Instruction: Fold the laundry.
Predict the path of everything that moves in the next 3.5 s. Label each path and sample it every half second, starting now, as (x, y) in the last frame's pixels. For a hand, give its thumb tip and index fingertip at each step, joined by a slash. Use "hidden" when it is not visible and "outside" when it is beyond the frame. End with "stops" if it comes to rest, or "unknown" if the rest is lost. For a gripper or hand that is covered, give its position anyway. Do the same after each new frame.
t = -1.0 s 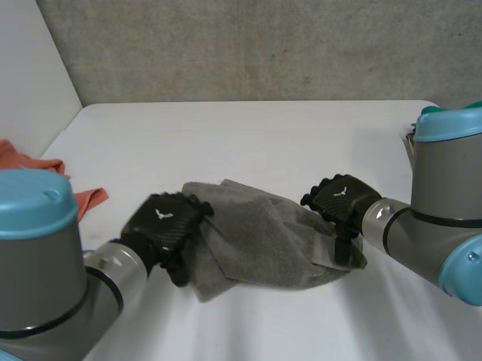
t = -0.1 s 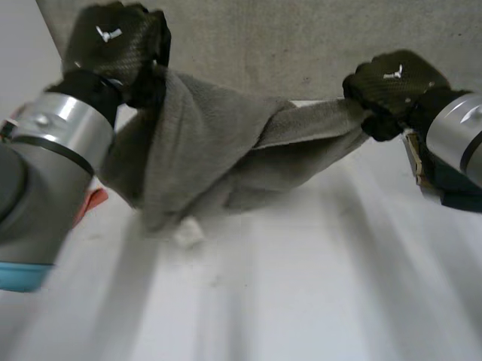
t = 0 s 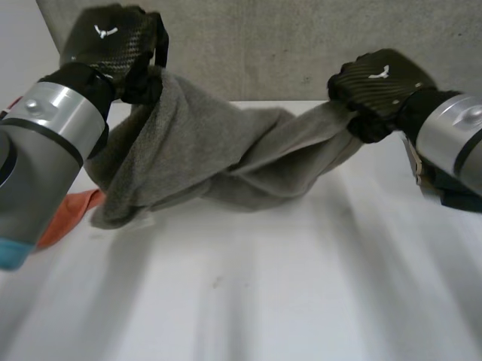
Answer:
grey towel: (215, 150) (230, 212) (231, 209) (236, 193) (241, 177) (242, 148) (228, 66) (234, 118)
left robot hand: (156, 81)/(160, 66) (161, 191)/(174, 156) (106, 244)/(124, 177) (77, 199)/(91, 151) (48, 154)/(59, 126) (29, 108)/(36, 96) (44, 59)/(51, 49) (83, 128)/(89, 118)
right robot hand: (352, 127)/(337, 104) (341, 202)/(322, 183) (355, 198)/(337, 175) (385, 163)/(366, 142) (414, 129)/(395, 108) (435, 94)/(415, 74) (416, 59)/(401, 36) (383, 144)/(372, 124)

